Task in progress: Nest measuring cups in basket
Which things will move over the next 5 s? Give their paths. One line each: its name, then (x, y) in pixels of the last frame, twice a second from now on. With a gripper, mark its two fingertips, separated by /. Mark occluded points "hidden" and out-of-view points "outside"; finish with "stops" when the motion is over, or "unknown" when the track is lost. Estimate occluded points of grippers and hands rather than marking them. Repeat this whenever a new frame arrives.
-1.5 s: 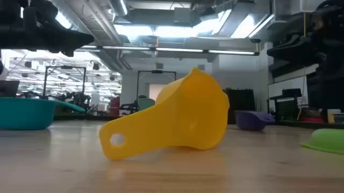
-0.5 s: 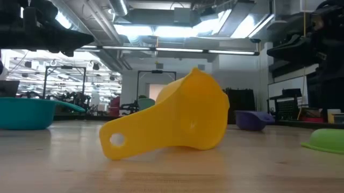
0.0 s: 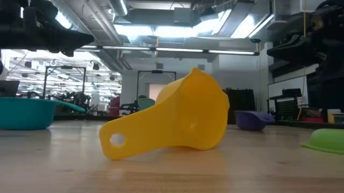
yellow measuring cup: (176, 116) (176, 116) (176, 116) (176, 116) (176, 116) (176, 116) (176, 116) (176, 116) (176, 116) (178, 114) (182, 111)
robot's right gripper: (268, 55)/(267, 54) (269, 47)/(267, 47) (273, 40)/(271, 42) (279, 22)/(275, 27) (289, 1)/(272, 21) outside outside outside (219, 48)/(201, 41) (205, 96)/(196, 77) (191, 101)/(188, 94)

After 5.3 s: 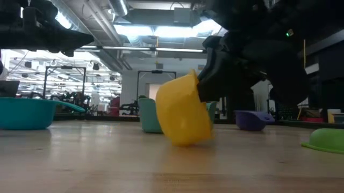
yellow measuring cup: (184, 109) (171, 87) (134, 43) (119, 31) (133, 53) (141, 59) (146, 62) (144, 57) (143, 53) (141, 50) (141, 49)
robot's left gripper: (93, 38)/(92, 38) (93, 38)/(92, 38) (93, 38)/(92, 38) (94, 39)/(92, 37) (89, 32)/(83, 22) (92, 39)/(87, 29) (96, 47)/(93, 38) (104, 50)/(102, 43) (125, 47)/(126, 44) (129, 62)/(132, 61) (128, 63)/(130, 63)
robot's right gripper: (187, 102)/(186, 100) (182, 94)/(181, 94) (145, 48)/(145, 48) (132, 36)/(133, 36) (144, 51)/(144, 51) (151, 54)/(151, 53) (151, 53)/(151, 52) (148, 44)/(148, 44) (148, 44)/(148, 43) (147, 40)/(147, 39) (146, 39)/(146, 38)

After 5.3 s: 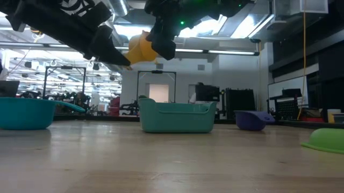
yellow measuring cup: (141, 49) (141, 50) (141, 50) (141, 50) (140, 34) (138, 19) hidden hidden hidden hidden hidden
robot's left gripper: (130, 63)/(130, 63) (130, 62)/(130, 62) (130, 61)/(130, 61) (130, 61)/(130, 61) (127, 58)/(127, 58) (133, 29)/(133, 29) outside outside outside outside outside
robot's right gripper: (146, 39)/(147, 38) (146, 39)/(146, 38) (144, 40)/(146, 33) (141, 37)/(143, 27) outside outside/(182, 2) outside outside outside outside outside

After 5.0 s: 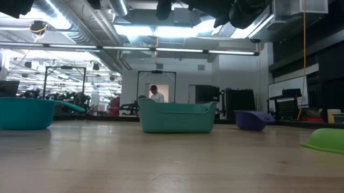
yellow measuring cup: hidden hidden (140, 30) (139, 40) (137, 50) (137, 53) (139, 61) (141, 63) (142, 64) (144, 64) (152, 62)
robot's left gripper: outside outside outside outside (118, 29)/(120, 23) (125, 47)/(127, 42) (126, 61)/(128, 57) (127, 68)/(128, 63) (128, 68)/(128, 67) (129, 66)/(129, 62) (126, 41)/(123, 34)
robot's right gripper: outside outside (141, 16)/(141, 17) (142, 42)/(142, 43) (140, 43)/(140, 43) (139, 45)/(139, 45) (139, 49)/(139, 50) (140, 51)/(140, 51) (139, 50)/(139, 50) (141, 49)/(141, 49) (159, 45)/(159, 45)

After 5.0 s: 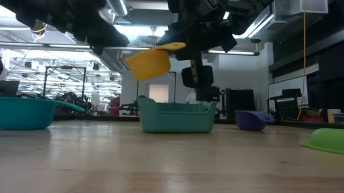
yellow measuring cup: (152, 62) (163, 48) (171, 41) (171, 41) (169, 42) (167, 42) (165, 41) (160, 39) (160, 39) (156, 45) (147, 53)
robot's left gripper: (126, 41)/(123, 34) outside (145, 33)/(134, 39) (157, 49)/(146, 58) (153, 56)/(150, 59) (149, 57)/(148, 57) (143, 54)/(143, 54) (134, 50)/(134, 50) (136, 52)/(136, 52) (132, 57)/(132, 57) (125, 64)/(125, 64)
robot's right gripper: (159, 45)/(159, 45) (176, 25)/(176, 25) (188, 13)/(188, 13) (188, 12)/(188, 13) (187, 12)/(188, 13) (184, 14)/(185, 17) (182, 13)/(183, 16) (176, 17)/(176, 19) (177, 14)/(178, 17) (174, 29)/(175, 31) (169, 33)/(169, 36)

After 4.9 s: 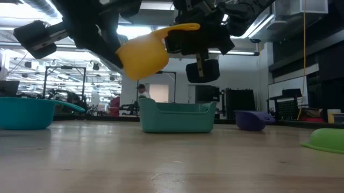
yellow measuring cup: (147, 53) (146, 54) (144, 58) (139, 64) (133, 70) (114, 74) (105, 33) (65, 48) (49, 69) (35, 87) (32, 90)
robot's left gripper: (125, 64)/(125, 64) (122, 65)/(122, 65) (121, 67)/(121, 67) (117, 72)/(117, 72) (104, 81)/(104, 81) (88, 82)/(87, 82) (79, 37)/(79, 37) (43, 48)/(43, 48) (12, 85)/(12, 85) (6, 85)/(3, 84) (6, 85)/(2, 85)
robot's right gripper: (168, 32)/(169, 35) (170, 34)/(171, 37) (168, 40)/(168, 43) (165, 51)/(166, 54) (157, 52)/(157, 55) (182, 27)/(183, 30) (186, 21)/(186, 24) outside (210, 23)/(210, 25) (210, 27)/(209, 29) (210, 27)/(209, 29)

